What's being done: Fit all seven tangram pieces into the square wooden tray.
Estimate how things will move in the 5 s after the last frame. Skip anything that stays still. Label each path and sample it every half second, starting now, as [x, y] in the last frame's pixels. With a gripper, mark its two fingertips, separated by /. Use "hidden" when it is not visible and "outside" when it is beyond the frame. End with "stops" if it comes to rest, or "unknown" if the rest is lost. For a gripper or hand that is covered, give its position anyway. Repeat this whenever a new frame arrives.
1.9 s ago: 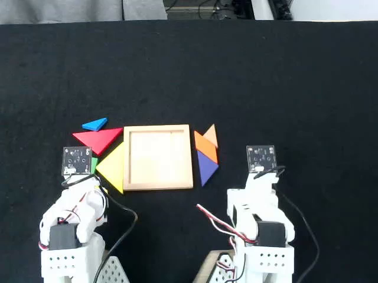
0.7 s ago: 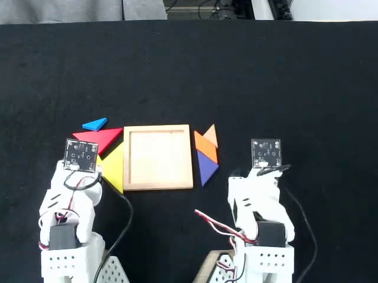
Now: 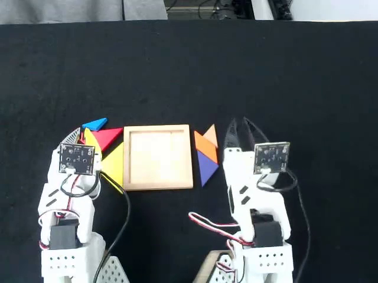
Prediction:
large red triangle: [98, 139] [98, 139] [98, 139] [98, 139] [98, 139] [98, 140] [98, 140] [98, 140] [98, 140] [97, 142] [94, 152]
small blue triangle: [96, 124] [96, 124] [96, 124] [96, 124] [96, 124] hidden hidden hidden hidden hidden [82, 119]
green square: hidden hidden hidden hidden [86, 166] [86, 166] [86, 166] [86, 166] [86, 166] [86, 167] [87, 175]
left gripper: [80, 127]/[87, 128] [81, 135]/[89, 135] [79, 132]/[86, 132] [80, 127]/[89, 128] [83, 125]/[93, 126] [85, 126]/[94, 126] [86, 126]/[95, 126] [89, 128]/[97, 129] [92, 134]/[99, 137] [88, 131]/[96, 134] [75, 148]/[82, 151]
right gripper: [234, 119]/[244, 117] [232, 128]/[241, 127] [230, 133]/[239, 131] [229, 134]/[238, 132] [229, 134]/[238, 132] [229, 134]/[238, 132] [229, 134]/[238, 132] [229, 134]/[238, 132] [229, 134]/[238, 132] [228, 134]/[237, 132] [224, 136]/[233, 133]

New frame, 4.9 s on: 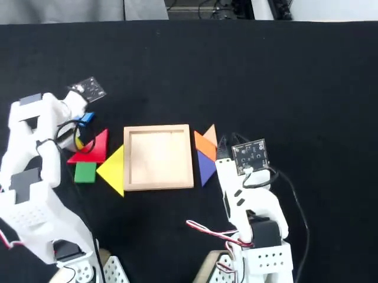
green square: [85, 172] [93, 189] [93, 189] [93, 189] [92, 190] [90, 192] [89, 193] [88, 194] [85, 196] stops
large yellow triangle: [115, 170] [115, 173] [115, 173] [115, 173] [114, 175] [112, 177] [111, 177] [111, 179] [111, 183] stops
left gripper: [74, 146]/[81, 149] [80, 156]/[87, 160] [83, 152]/[110, 155] [85, 149]/[127, 151] [81, 150]/[121, 153] [80, 150]/[116, 156] [82, 150]/[118, 155] [83, 150]/[119, 154] [79, 150]/[113, 155] [77, 151]/[107, 156] [77, 150]/[108, 153]

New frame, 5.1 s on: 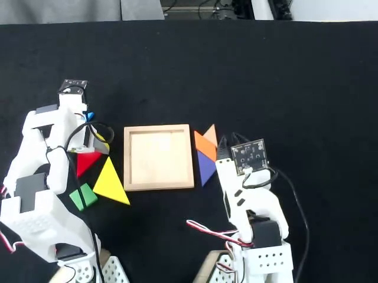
large red triangle: [87, 153] [86, 150] [86, 150] [86, 150] [85, 151] [84, 151] [85, 150] [95, 146] [121, 155] [136, 158] [141, 160]
left gripper: [77, 150]/[108, 153] [73, 148]/[101, 149] [74, 137]/[106, 139] [73, 145]/[110, 147] [76, 150]/[109, 155] [76, 150]/[106, 156] [77, 149]/[107, 154] [85, 146]/[117, 153] [111, 153]/[143, 157] [126, 156]/[156, 159] [127, 156]/[159, 158]

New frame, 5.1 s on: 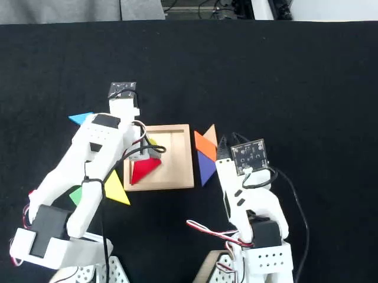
large red triangle: [141, 160] [141, 160] [141, 159] [137, 153] stops
left gripper: [126, 156]/[159, 158] [146, 168]/[179, 176] [149, 173]/[181, 186] [145, 165]/[176, 174] [144, 155]/[178, 163] [107, 159]/[141, 163] [71, 162]/[104, 163] [44, 172]/[77, 170] [35, 192]/[65, 186] [25, 211]/[53, 203] [74, 169]/[108, 160]
right gripper: [224, 136]/[233, 133] [224, 136]/[233, 133] [224, 136]/[233, 133] [224, 136]/[233, 133] [224, 136]/[233, 133] [224, 137]/[233, 133] [223, 138]/[233, 134] [217, 141]/[226, 136] [200, 145]/[209, 140] [184, 150]/[192, 144] [214, 138]/[223, 135]

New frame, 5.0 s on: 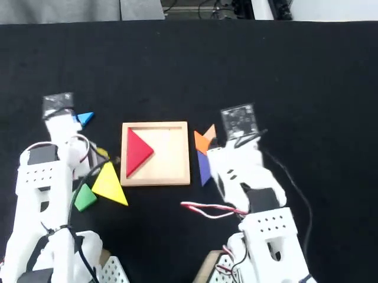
purple triangle: [206, 167] [206, 167] [206, 168] [206, 172] [206, 178] stops
left gripper: [74, 169]/[108, 160] [71, 169]/[100, 155] [68, 169]/[94, 150] stops
right gripper: [214, 138]/[223, 135] [208, 146]/[217, 142] [204, 154]/[211, 148] [204, 157]/[211, 149] [206, 158]/[215, 149] [208, 161]/[219, 148] [205, 161]/[217, 146] [201, 161]/[214, 144] [205, 162]/[217, 143] [207, 163]/[217, 143] [207, 164]/[215, 143]

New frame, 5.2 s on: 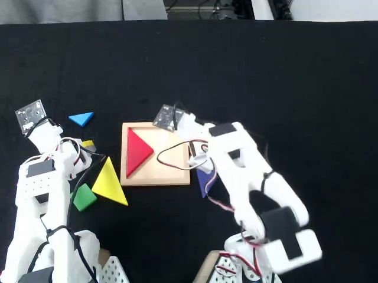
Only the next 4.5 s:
orange parallelogram: hidden hidden hidden [201, 145] [213, 147] [229, 152] [229, 155] [235, 153] [241, 154] [244, 156]
right gripper: [207, 164]/[215, 143] [207, 162]/[216, 142] [208, 160]/[216, 141] [208, 157]/[217, 140] [215, 153]/[228, 142] [225, 151]/[242, 145] [224, 149]/[242, 142] [227, 150]/[243, 142] [233, 149]/[249, 142] [236, 149]/[251, 142]

